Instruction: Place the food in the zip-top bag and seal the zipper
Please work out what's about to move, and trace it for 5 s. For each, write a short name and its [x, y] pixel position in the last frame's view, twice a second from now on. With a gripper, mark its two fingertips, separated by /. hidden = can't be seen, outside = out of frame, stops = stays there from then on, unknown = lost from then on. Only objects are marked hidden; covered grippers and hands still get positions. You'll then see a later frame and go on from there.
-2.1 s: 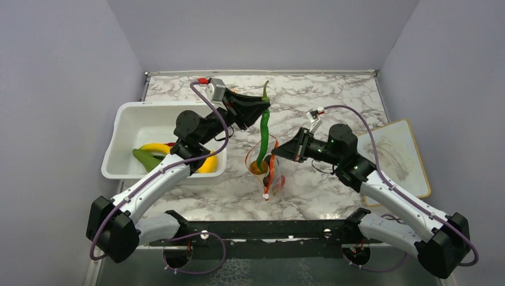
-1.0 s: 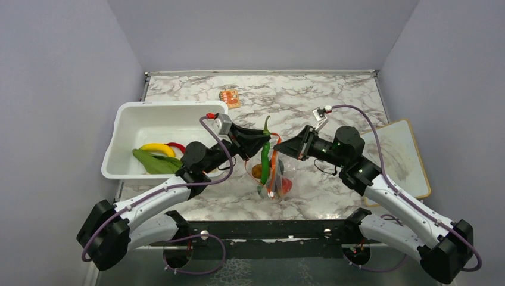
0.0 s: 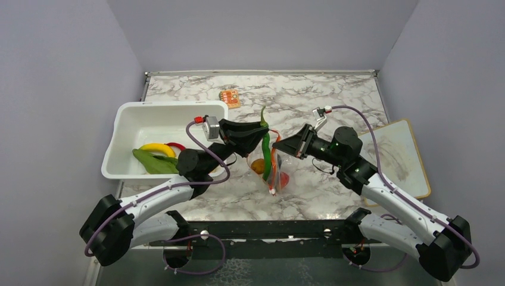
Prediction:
long green chili pepper: [266, 147] [264, 154] [264, 152] [266, 152] [263, 151] [260, 148] [262, 148] [265, 158] [271, 165] [269, 175] [269, 171]
red peach: [281, 179] [281, 181] [280, 175] [281, 179] [280, 180] [280, 180] [277, 179] [273, 176] [274, 180] [269, 190] [269, 185]
robot's left gripper: [265, 122]/[267, 126] [263, 137]/[267, 142] [259, 134]/[268, 145] [257, 123]/[270, 131] [256, 123]/[263, 126] [257, 121]/[257, 121] [254, 120]/[255, 120] [252, 133]/[252, 133] [262, 135]/[262, 135] [266, 137]/[266, 137] [262, 136]/[269, 139]
robot's right gripper: [273, 144]/[274, 144] [272, 141]/[272, 141] [271, 142]/[271, 142] [270, 146]/[270, 146] [270, 147]/[270, 147] [270, 147]/[270, 147] [269, 146]/[269, 146] [266, 141]/[266, 141] stops

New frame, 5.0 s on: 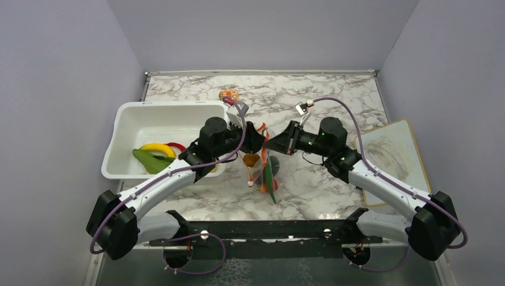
clear zip-top bag with orange zipper: [263, 162] [267, 161] [277, 146] [282, 143] [287, 138] stops
long green chili pepper: [269, 171] [274, 171] [287, 154] [291, 152] [295, 147] [295, 143] stops
red chili pepper: [181, 149] [181, 149] [181, 149] [181, 149] [181, 149] [181, 149] [182, 149] [186, 146] [190, 141] stops
round orange-brown fruit: [251, 160] [257, 160] [271, 146] [274, 143] [278, 137] stops
red peach: [269, 185] [271, 186] [288, 165] [291, 165] [295, 161] [294, 158] stops
dark green avocado: [271, 165] [275, 166] [290, 149] [294, 147] [300, 142] [298, 139] stops
robot's left gripper: [263, 136]/[269, 139] [251, 122]/[263, 128] [220, 124]/[240, 126] [189, 134]/[206, 126] [165, 153]/[175, 140] [162, 163]/[166, 156] [167, 158]/[172, 152] [168, 154]/[169, 154] [163, 150]/[168, 144] [176, 145]/[182, 138] [185, 139]/[190, 134]
robot's right gripper: [263, 144]/[263, 144] [272, 144]/[272, 144] [281, 135]/[281, 135] [285, 134]/[286, 134] [292, 118]/[293, 118] stops

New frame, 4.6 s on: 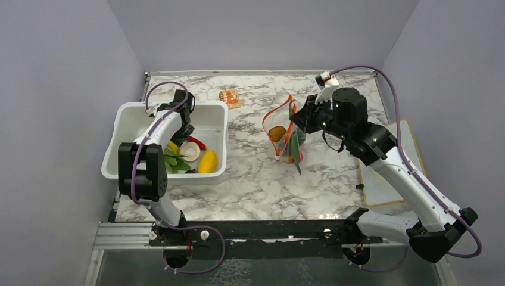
clear zip-top bag with orange zipper: [285, 134] [285, 135] [284, 136] [281, 142] [277, 153] [273, 156] [270, 155] [271, 153] stops
long green chili pepper: [295, 141] [294, 143] [294, 144] [291, 150] [287, 160] [283, 165] [279, 162] stops
red chili pepper: [192, 140] [190, 139] [189, 139] [190, 133] [199, 123] [233, 114] [255, 128] [264, 140] [267, 148] [271, 153] [273, 153]
round orange-brown fruit: [277, 134] [277, 135] [276, 137] [274, 144] [269, 156] [265, 159] [261, 158] [261, 156] [263, 154] [263, 153] [264, 150]
red peach: [294, 156] [293, 157] [292, 159] [290, 165] [284, 175] [280, 180] [277, 178] [280, 176] stops
dark green avocado: [297, 137] [297, 138] [296, 139] [294, 145] [288, 156] [284, 159] [279, 157] [282, 155] stops
robot's left gripper: [179, 145]/[185, 137] [186, 140]/[191, 134] [188, 140]/[190, 137] [177, 128]/[180, 125] [195, 117]/[198, 115] [233, 111]/[236, 111] [259, 126]/[261, 128] [264, 142]/[266, 144] [267, 152]/[269, 155] [268, 156]/[270, 160] [260, 147]/[268, 158]
robot's right gripper: [291, 117]/[292, 116] [291, 116]/[292, 116] [291, 117]/[292, 117] [286, 125]/[286, 125] [283, 139]/[283, 139] [279, 141]/[280, 142] [275, 136]/[275, 137] [274, 135]/[274, 135] [274, 132]/[274, 132] [274, 132]/[274, 132] [278, 133]/[279, 133]

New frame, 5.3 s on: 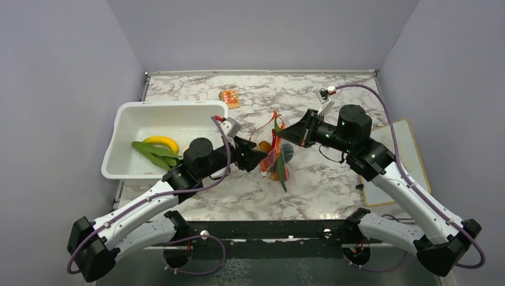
clear zip-top bag with orange zipper: [274, 151] [276, 153] [276, 154] [276, 156] [274, 159] [274, 164] [273, 164] [276, 165] stops
long green chili pepper: [280, 159] [282, 162] [282, 164] [281, 166] [281, 166] [284, 164] [285, 156] [286, 162] [286, 167] stops
red chili pepper: [274, 152] [274, 154] [275, 158] [274, 163] [273, 168] [272, 172] [271, 173] [272, 175] [273, 176] stops
round orange-brown fruit: [264, 149] [267, 150] [268, 152] [267, 156] [266, 160] [270, 162] [276, 159] [281, 159] [285, 160] [284, 164] hidden
red peach: [280, 174] [283, 176] [284, 179] [281, 180] [272, 182] [258, 184] [251, 186] [253, 181] [256, 177] [262, 174] [266, 172]
dark green avocado: [286, 152] [289, 155] [290, 160] [288, 161] [280, 166] [266, 178] [259, 182] [262, 181] [265, 180] [268, 180] [270, 180]
robot's left gripper: [257, 144]/[267, 152] [254, 147]/[265, 154] [250, 152]/[262, 155] [250, 152]/[259, 153] [261, 154]/[261, 154] [270, 154]/[270, 154] [276, 149]/[276, 150] [278, 151]/[278, 151] [281, 149]/[282, 149] [278, 143]/[282, 150] [262, 153]/[264, 166]
robot's right gripper: [278, 133]/[279, 133] [278, 135]/[278, 135] [278, 138]/[278, 138] [278, 140]/[279, 140] [279, 144]/[282, 144] [289, 149]/[295, 138] [292, 170]/[293, 154] [288, 179]/[287, 161] [288, 185]/[286, 169] [284, 173]/[284, 172] [282, 172]/[282, 171]

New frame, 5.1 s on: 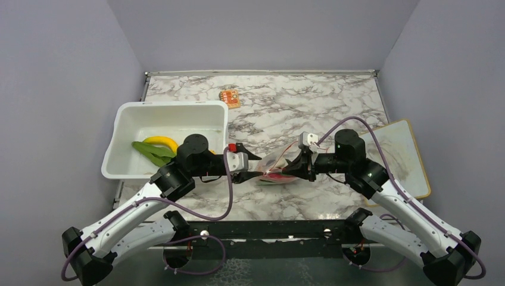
clear zip-top bag with orange zipper: [280, 165] [281, 165] [281, 165] [280, 167] [281, 169] [282, 171] [282, 173] [282, 174] [283, 174] [279, 176] [273, 177]
long green chili pepper: [286, 171] [286, 171] [286, 171] [286, 172] [286, 172] [286, 173] [286, 174] [286, 175] [286, 175] [285, 177] [280, 183]
red chili pepper: [276, 176] [276, 176] [276, 176] [276, 177] [276, 178] [277, 179] [279, 181] [280, 182] [280, 183] [277, 184] [269, 189]
red peach: [267, 172] [267, 172] [267, 172] [267, 173] [267, 173] [268, 174] [268, 174] [268, 174] [268, 175] [263, 178] [251, 184]
dark green avocado: [270, 179] [270, 179] [270, 179] [270, 180] [270, 180] [271, 181] [272, 182] [272, 182] [272, 183] [269, 185] [261, 190]
robot's left gripper: [263, 160]/[264, 173] [266, 166]/[266, 174] [269, 169]/[269, 169] [269, 169]/[269, 169] [269, 169]/[269, 170] [270, 170]/[270, 170] [268, 169]/[268, 170] [269, 165]/[269, 175] [273, 164]/[274, 176] [271, 167]/[271, 168] [265, 168]/[265, 168]
robot's right gripper: [282, 170]/[282, 170] [282, 169]/[282, 169] [283, 172]/[283, 166] [278, 166]/[278, 158] [272, 169]/[272, 159] [269, 168]/[268, 164] [273, 167]/[273, 165] [276, 168]/[276, 167] [272, 167]/[272, 166] [275, 165]/[275, 163] [283, 162]/[283, 160]

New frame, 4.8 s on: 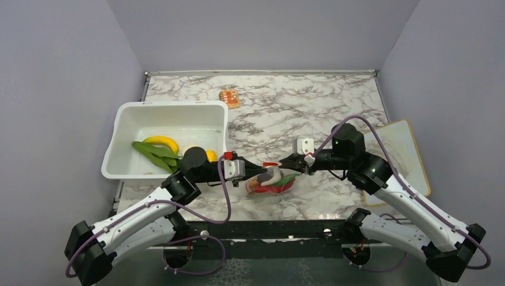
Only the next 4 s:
clear zip-top bag with orange zipper: [273, 178] [272, 177] [274, 175] [278, 166] [279, 164] [276, 168] [274, 162] [278, 148] [284, 142]
long green chili pepper: [282, 182] [277, 186] [277, 186] [278, 179] [276, 174] [274, 179] [275, 176] [282, 163] [288, 151]
red chili pepper: [271, 188] [265, 191] [263, 190] [269, 182] [268, 176] [266, 180] [265, 179] [269, 167] [279, 150]
round orange-brown fruit: hidden hidden [282, 190] [289, 183] [288, 179] [284, 184] [282, 184] [282, 176] [287, 164]
red peach: [253, 184] [247, 184] [245, 182] [252, 172] [255, 165] [252, 167] [249, 168] [254, 158] [261, 152]
dark green avocado: [263, 190] [257, 191] [254, 190] [264, 180] [266, 175] [262, 178] [257, 178] [260, 168] [270, 159]
robot's left gripper: [267, 169]/[267, 169] [260, 165]/[260, 166] [253, 157]/[253, 157] [249, 150]/[249, 150] [249, 143]/[249, 143] [246, 139]/[250, 148] [243, 128]/[255, 152] [232, 121]/[252, 139] [224, 121]/[246, 131]
robot's right gripper: [280, 162]/[280, 161] [291, 159]/[291, 157] [306, 158]/[306, 157] [326, 158]/[326, 157] [332, 161]/[332, 160] [317, 168]/[317, 167] [312, 153]/[312, 151] [319, 146]/[329, 140] [305, 133]/[328, 123]

